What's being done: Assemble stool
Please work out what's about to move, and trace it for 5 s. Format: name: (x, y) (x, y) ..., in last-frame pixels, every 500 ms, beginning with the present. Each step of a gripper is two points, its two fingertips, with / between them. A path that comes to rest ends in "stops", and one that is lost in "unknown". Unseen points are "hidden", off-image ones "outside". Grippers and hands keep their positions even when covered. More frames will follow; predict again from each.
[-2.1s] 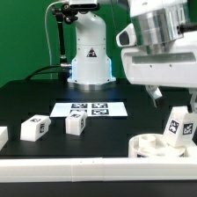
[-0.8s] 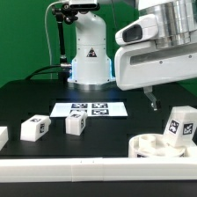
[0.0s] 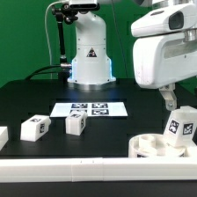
white stool leg with tags: (181, 128) (181, 128) (181, 128) (181, 128) (180, 128) (179, 127) (177, 127) (175, 127) stops
round white stool seat: (157, 149) (157, 149) (157, 149) (157, 149) (157, 149) (155, 148) (153, 147) (151, 146) (153, 146) (155, 147) (157, 148)
gripper: (176, 108)/outside (184, 110)/(188, 102) (191, 111)/(179, 104) (192, 118)/(170, 111) (186, 122)/(170, 117) (181, 122)/(171, 117) (172, 123)/(170, 116) (166, 122)/(173, 116) (163, 122)/(178, 118) (163, 122)/(181, 118) (165, 121)/(185, 120)

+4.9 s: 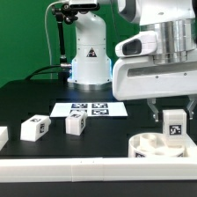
white stool leg with tags: (175, 128) (173, 128) (172, 128) (172, 128) (172, 127) (168, 128) stops
gripper: (163, 121)/(183, 119) (167, 120)/(186, 120) (170, 119)/(186, 121) (175, 120)/(184, 123) (181, 118)/(183, 124) (182, 109)/(189, 118) (180, 105)/(195, 111) (175, 102)/outside (173, 105)/outside (173, 107)/outside (176, 110)/outside

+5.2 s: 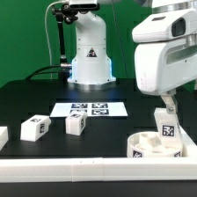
white stool leg with tags: (168, 128) (168, 128) (168, 128) (168, 130) (170, 129) (172, 127) (172, 128) (174, 129) (176, 130) (179, 130) (182, 130)
gripper: (176, 112)/(195, 101) (176, 117)/(182, 105) (169, 123)/(174, 111) (169, 122)/(171, 115) (167, 121)/(176, 114) (164, 120)/(180, 115) (162, 119)/(181, 116) (165, 118)/(184, 118) (168, 117)/(185, 119) (173, 116)/(186, 120) (178, 116)/(185, 121)

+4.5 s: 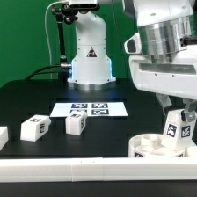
white stool leg with tags: (179, 130) (182, 130) (182, 131) (181, 130) (178, 130) (175, 131) stops
round white stool seat: (157, 149) (155, 147) (154, 144) (153, 141) (152, 142) (152, 145) stops
gripper: (173, 116)/(186, 120) (178, 116)/(185, 121) (184, 116)/(183, 121) (189, 116)/(183, 121) (188, 111)/(182, 120) (167, 100)/(168, 106) (168, 101)/(170, 107) (134, 101)/(145, 104) (129, 104)/(150, 105) (91, 114)/(123, 112) (85, 116)/(119, 113)

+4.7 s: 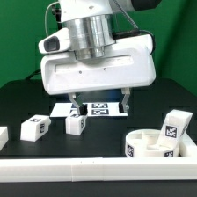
white stool leg with tags: (76, 123) (76, 123) (76, 123) (76, 123) (76, 123) (76, 123) (76, 123) (76, 123) (76, 123) (82, 119) (89, 114)
gripper: (85, 115)/(119, 113) (84, 117)/(118, 117) (56, 120)/(89, 121) (55, 120)/(88, 122) (49, 122)/(79, 124) (56, 122)/(85, 122) (59, 121)/(88, 121) (59, 122)/(87, 122) (59, 123)/(86, 125) (65, 124)/(81, 125) (73, 121)/(87, 122)

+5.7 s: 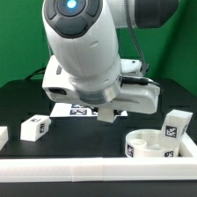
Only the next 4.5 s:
white stool leg with tags: (108, 111) (115, 110) (123, 102) (129, 105) (135, 108) (140, 108) (143, 109) (144, 112) (145, 115) (146, 119)
gripper: (99, 111)/(114, 113) (105, 109)/(122, 110) (112, 97)/(130, 97) (120, 96)/(139, 95) (124, 96)/(144, 95) (132, 95)/(152, 95) (133, 96)/(153, 96) (134, 104)/(152, 104) (137, 106)/(155, 106) (138, 106)/(157, 107)

